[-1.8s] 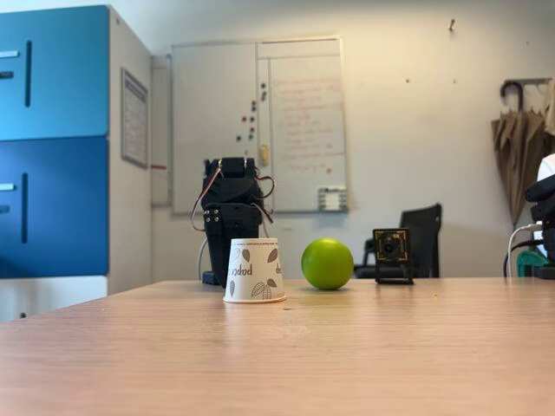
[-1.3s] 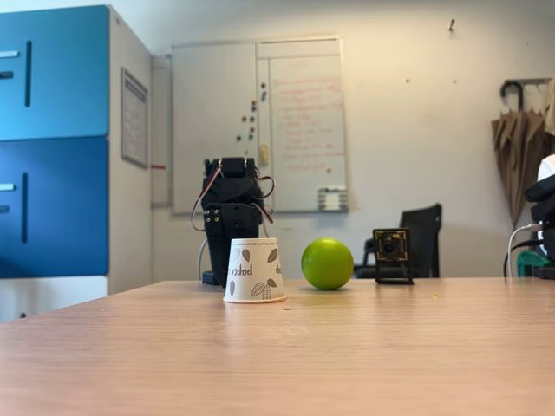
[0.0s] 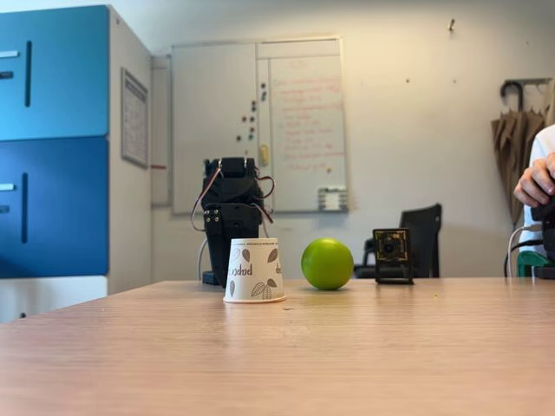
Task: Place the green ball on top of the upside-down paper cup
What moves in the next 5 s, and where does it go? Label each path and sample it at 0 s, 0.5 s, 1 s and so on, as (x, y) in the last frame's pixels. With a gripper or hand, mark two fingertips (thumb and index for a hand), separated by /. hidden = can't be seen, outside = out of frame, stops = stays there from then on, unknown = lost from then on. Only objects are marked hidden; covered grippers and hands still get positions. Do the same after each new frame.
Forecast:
human hand: (553, 170)/(552, 192) (553, 158)/(552, 177) (553, 118)/(552, 134) (553, 88)/(552, 103) outside outside outside outside outside outside outside
gripper: (233, 286)/(232, 286) (233, 277)/(233, 277) (247, 224)/(247, 224) (294, 199)/(292, 199) (340, 214)/(332, 214) (357, 219)/(324, 220) (348, 236)/(315, 236) (354, 256)/(323, 257) (356, 263)/(319, 264) (347, 273)/(310, 274) (347, 274)/(321, 275)

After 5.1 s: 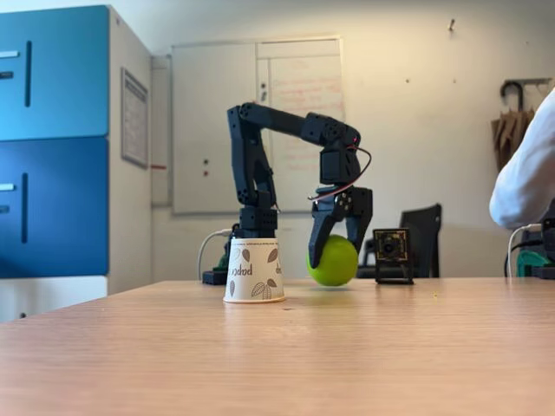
green ball: (332, 260) (328, 216) (306, 189) (284, 162) (268, 172) (256, 207) (251, 211) (248, 211) stops
human hand: outside outside outside (553, 85)/(552, 102) outside outside outside outside outside (552, 120)/(552, 137) (553, 137)/(552, 156)
gripper: (349, 271)/(324, 272) (344, 225)/(320, 226) (340, 178)/(314, 178) (311, 160)/(284, 157) (281, 180)/(249, 177) (277, 217)/(243, 216) (277, 228)/(234, 226) (278, 210)/(228, 206) (284, 185)/(230, 178) (240, 143)/(209, 138) (223, 257)/(222, 257)

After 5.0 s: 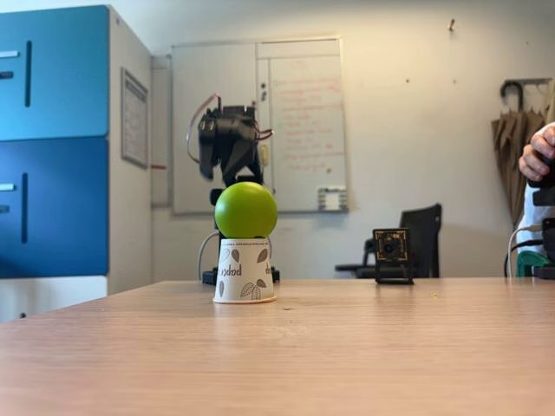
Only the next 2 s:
human hand: (553, 137)/(552, 156) (552, 151)/(528, 172) outside outside outside
gripper: (223, 257)/(222, 257) (231, 286)/(231, 286) stops

